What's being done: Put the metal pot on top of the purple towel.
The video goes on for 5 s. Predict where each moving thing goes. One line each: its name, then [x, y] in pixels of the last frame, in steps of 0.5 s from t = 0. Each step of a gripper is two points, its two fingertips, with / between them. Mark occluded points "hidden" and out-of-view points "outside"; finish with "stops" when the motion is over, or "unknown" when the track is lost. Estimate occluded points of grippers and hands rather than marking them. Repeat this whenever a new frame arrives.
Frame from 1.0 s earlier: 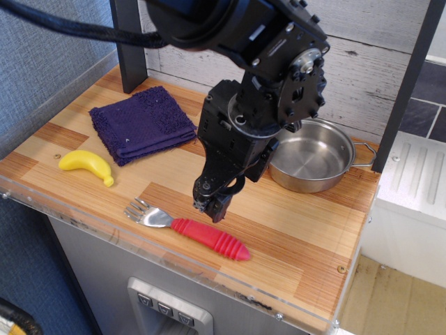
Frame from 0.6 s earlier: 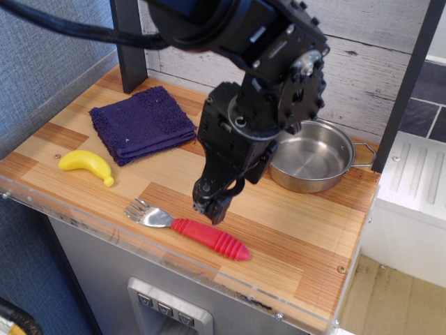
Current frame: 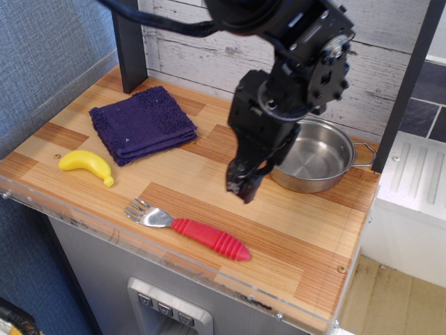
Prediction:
metal pot: [308, 155] [308, 155] [308, 154] [313, 145] [315, 141] [311, 152] [267, 142] [199, 120] [165, 112] [135, 111] [124, 107]
black robot gripper: [247, 202]/[279, 164] [265, 199]/[295, 163] [277, 195]/[301, 166] [288, 183]/[299, 169] [291, 175]/[298, 166] [283, 181]/[291, 172] [232, 168]/[242, 159] [154, 138]/[166, 131] [117, 126]/[130, 121] [90, 130]/[102, 123] [82, 128]/[94, 121]

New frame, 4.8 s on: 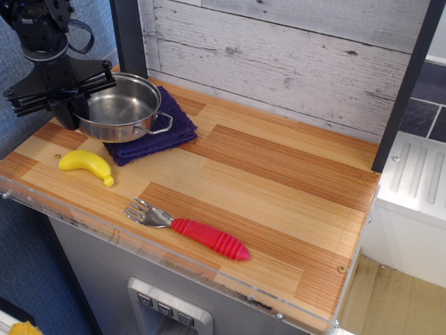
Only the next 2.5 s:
metal pot: [115, 107] [136, 107] [145, 109] stops
black robot gripper: [72, 128]/[84, 121] [97, 128]/[108, 121] [103, 136]/[121, 125] [96, 147]/[133, 127] [98, 122]/[143, 100] [102, 95]/[151, 74]

